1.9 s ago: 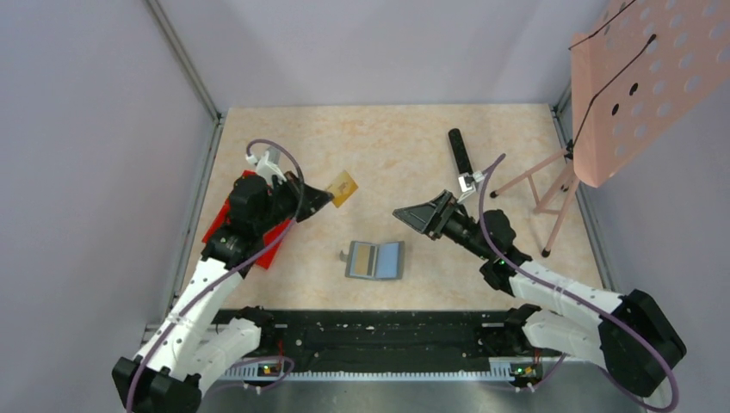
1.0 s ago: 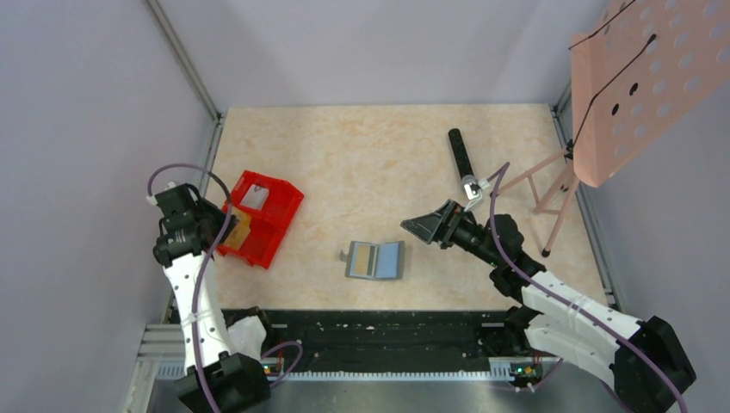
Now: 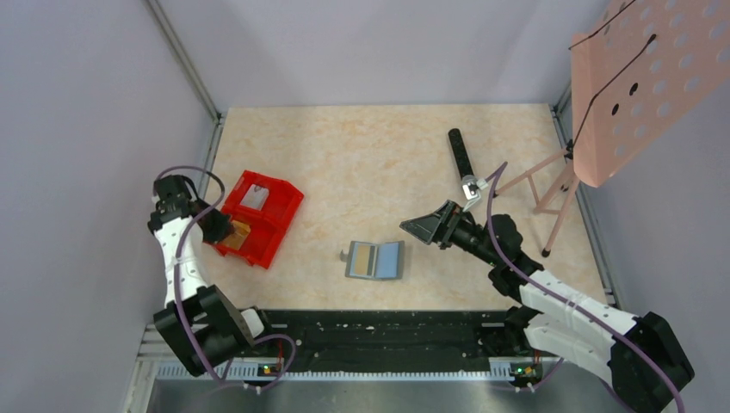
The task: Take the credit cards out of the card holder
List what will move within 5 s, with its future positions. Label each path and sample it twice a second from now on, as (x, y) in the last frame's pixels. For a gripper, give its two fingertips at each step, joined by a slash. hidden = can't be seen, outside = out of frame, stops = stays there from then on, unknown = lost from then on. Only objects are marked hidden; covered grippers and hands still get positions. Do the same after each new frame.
robot's left gripper: (233, 230)/(233, 230) (230, 226)/(230, 226) (231, 227)/(231, 227) (230, 224)/(230, 224) (226, 228)/(228, 224) (218, 226)/(222, 220) (220, 214)/(227, 205) (276, 216)/(284, 211) (325, 246)/(336, 241) (335, 255)/(347, 250) (343, 260)/(354, 256)
robot's right gripper: (403, 223)/(413, 226) (404, 222)/(414, 225) (405, 223)/(415, 225) (405, 223)/(416, 226) (403, 224)/(415, 227) (403, 224)/(415, 227) (401, 227)/(414, 231) (399, 231)/(411, 235) (375, 253)/(384, 254) (375, 259)/(381, 260) (389, 263)/(394, 263)

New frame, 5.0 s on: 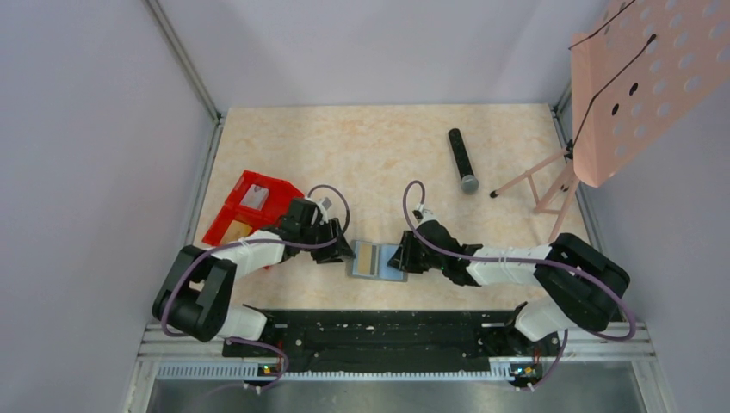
second gold credit card: (365, 259) (373, 259) (377, 263) (379, 265) stops
grey-blue card holder: (379, 260) (385, 261) (390, 264) stops
robot's left gripper: (344, 260)/(355, 256) (360, 258)/(361, 258) (365, 259)/(366, 258) (368, 261)/(369, 261) (368, 261)/(369, 261) (368, 262)/(369, 262) stops
robot's right gripper: (389, 263)/(394, 263) (391, 261)/(396, 261) (377, 256)/(391, 257) (372, 263)/(382, 264) (374, 260)/(383, 260) (375, 263)/(384, 264) (372, 265)/(383, 266) (382, 266)/(390, 266) (378, 262)/(388, 262) (371, 266)/(383, 266) (368, 267)/(381, 267)

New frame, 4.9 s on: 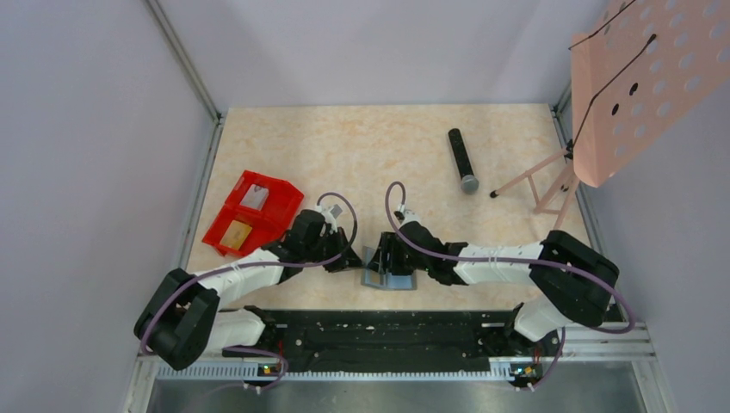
second gold credit card: (379, 269) (381, 269) (385, 269) (393, 269) (401, 270) stops
robot's left gripper: (364, 265)/(365, 265) (364, 265)/(365, 265) (364, 265)/(365, 265) (362, 265)/(363, 265) (356, 260)/(361, 258) (363, 251)/(368, 250) (366, 249)/(372, 248) (380, 256)/(386, 255) (392, 265)/(397, 264) (395, 272)/(400, 271) (398, 272)/(402, 271)
robot's right gripper: (368, 267)/(381, 267) (370, 266)/(380, 266) (376, 265)/(385, 265) (391, 260)/(401, 260) (395, 258)/(403, 258) (391, 260)/(395, 260) (382, 263)/(384, 263) (389, 261)/(392, 261) (412, 267)/(416, 267) stops

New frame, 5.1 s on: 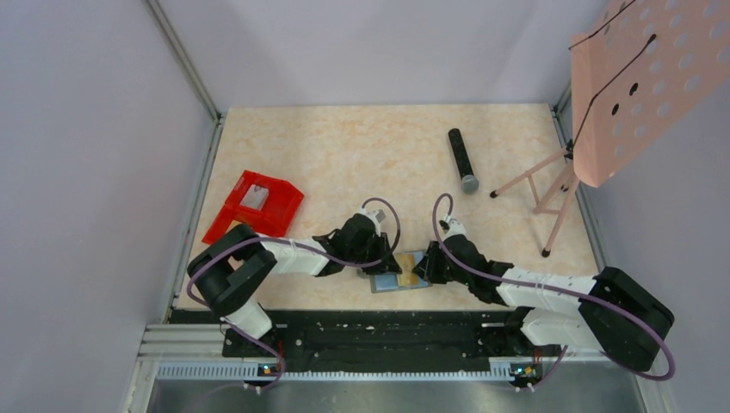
second gold credit card: (406, 270) (405, 270) (401, 270) (393, 270) (384, 270) (385, 274) (382, 264) (381, 245) (384, 229) (389, 227) (391, 227)
robot's left gripper: (398, 272)/(402, 271) (400, 272)/(400, 272) (396, 270)/(396, 270) (388, 272)/(388, 272) (378, 266)/(378, 266) (380, 278)/(380, 278) (373, 273)/(376, 274) (352, 241)/(365, 244) (363, 238)/(372, 239) (373, 235)/(375, 234) (375, 234)/(375, 234)
robot's right gripper: (414, 270)/(416, 270) (413, 270)/(416, 270) (413, 270)/(416, 271) (415, 271)/(419, 271) (403, 264)/(411, 261) (392, 269)/(400, 260) (393, 265)/(393, 265) (393, 239)/(393, 239) (399, 227)/(399, 227) (404, 226)/(404, 226) (406, 226)/(406, 226)

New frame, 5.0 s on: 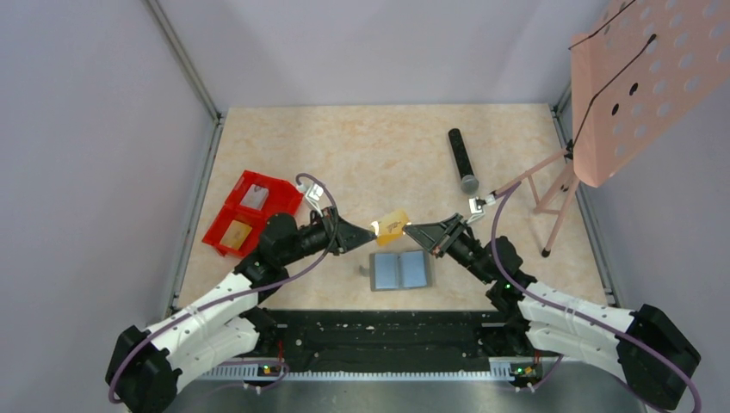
second gold credit card: (391, 227) (355, 207) (267, 195) hidden (240, 235) (243, 238) (244, 238) (242, 236) stops
robot's left gripper: (375, 234)/(375, 234) (343, 215)/(343, 215) (264, 205)/(264, 205) (240, 230)/(240, 230) (242, 238)/(242, 238) (248, 241)/(248, 241) (243, 243)/(243, 243) (239, 240)/(239, 240) (235, 232)/(235, 232) (231, 235)/(231, 235) (229, 237)/(229, 237)
robot's right gripper: (406, 226)/(406, 226) (405, 228)/(410, 232) (403, 232)/(414, 238) (405, 226)/(417, 233) (403, 225)/(414, 231) stops

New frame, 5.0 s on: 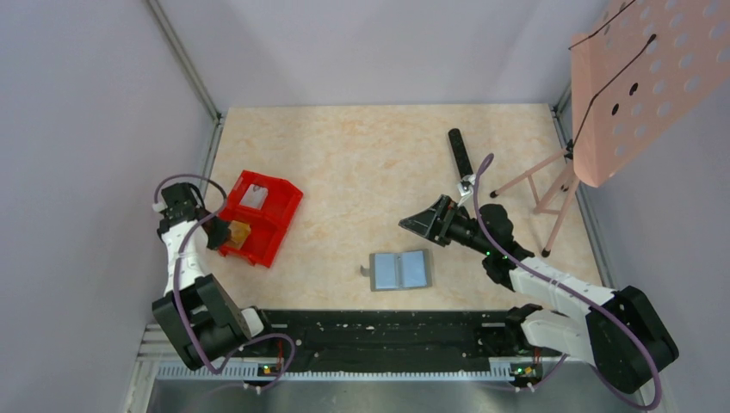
robot's left gripper: (229, 237)/(229, 237) (227, 234)/(227, 234) (223, 232)/(223, 232) (223, 236)/(223, 236) (222, 241)/(223, 240) (220, 243)/(221, 239) (218, 235)/(222, 226) (237, 214)/(248, 200) (316, 237)/(330, 230) (347, 262)/(361, 257) (364, 272)/(371, 270)
robot's right gripper: (401, 222)/(413, 228) (401, 222)/(413, 228) (401, 222)/(413, 228) (401, 220)/(412, 225) (401, 218)/(413, 223) (402, 217)/(414, 222) (401, 219)/(414, 223) (403, 229)/(418, 232) (415, 238)/(431, 241) (424, 247)/(441, 252) (422, 248)/(440, 254)

